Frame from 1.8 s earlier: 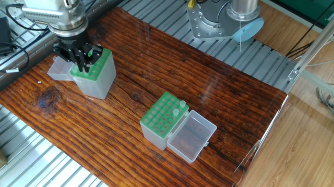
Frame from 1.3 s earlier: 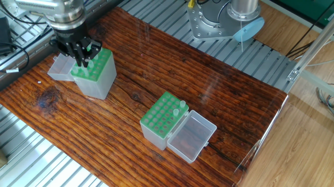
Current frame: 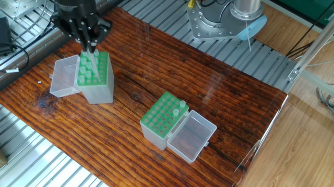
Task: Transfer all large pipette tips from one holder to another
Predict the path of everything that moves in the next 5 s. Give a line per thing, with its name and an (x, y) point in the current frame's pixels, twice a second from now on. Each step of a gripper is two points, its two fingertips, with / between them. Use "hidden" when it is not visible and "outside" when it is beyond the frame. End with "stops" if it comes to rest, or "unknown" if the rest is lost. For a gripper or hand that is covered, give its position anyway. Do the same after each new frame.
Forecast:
clear pipette tip: (93, 64) (104, 68) (112, 73) (109, 75) (103, 76) (133, 88) (155, 98) (163, 104) (166, 108) stops
gripper: (92, 48)/(91, 48) (101, 50)/(101, 50) (111, 57)/(110, 56) (108, 58)/(108, 58) (104, 61)/(104, 61) (132, 67)/(132, 67) (160, 79)/(160, 79) (168, 89)/(167, 89) (170, 92)/(169, 91) (172, 92)/(171, 92) (174, 92)/(173, 92)

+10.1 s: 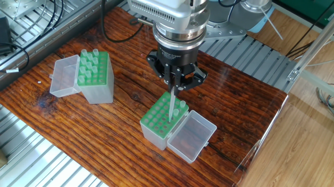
clear pipette tip: (172, 105) (171, 106) (169, 110) (168, 113) (168, 115) (167, 118) (167, 119) (168, 119) (169, 119) (171, 119) (173, 119)
gripper: (177, 89)/(176, 88) (175, 90)/(175, 89) (174, 94)/(173, 94) (171, 98)/(171, 98) (170, 100)/(170, 100) (170, 103)/(170, 103) (172, 106)/(167, 104) (175, 106)/(167, 103) (180, 107)/(164, 102) (185, 106)/(162, 99) (191, 105)/(165, 98)

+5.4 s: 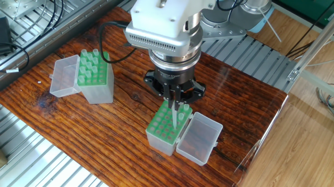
clear pipette tip: (174, 119) (170, 118) (169, 130) (170, 134) stops
gripper: (187, 106)/(167, 100) (173, 102)/(171, 101) (182, 105)/(160, 97) (180, 107)/(160, 100) (163, 104)/(145, 98) (127, 92)/(109, 88) (107, 80)/(90, 77) (98, 71)/(82, 68) (98, 71)/(83, 69) (102, 74)/(88, 72) (88, 78)/(74, 76)

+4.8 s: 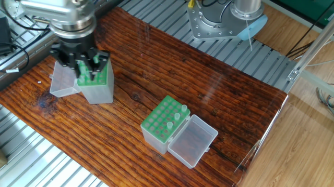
gripper: (94, 77)/(80, 75) (82, 78)/(67, 76) (80, 78)/(66, 75) (79, 81)/(66, 77) (81, 81)/(69, 78) (85, 83)/(74, 80) (88, 82)/(77, 79) stops

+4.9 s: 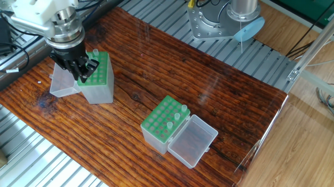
clear pipette tip: (87, 88) (87, 88) (87, 88) (87, 86) (82, 81) (76, 70) (77, 67) (80, 66) (80, 65) (74, 68) (88, 80)
gripper: (86, 81)/(79, 79) (85, 80)/(81, 79) (83, 79)/(82, 79) (82, 76)/(81, 76) (77, 68)/(76, 68) (71, 56)/(70, 55) (72, 46)/(71, 46) (77, 48)/(76, 48) (76, 48)/(75, 48) (74, 52)/(72, 51) (94, 66)/(93, 66)

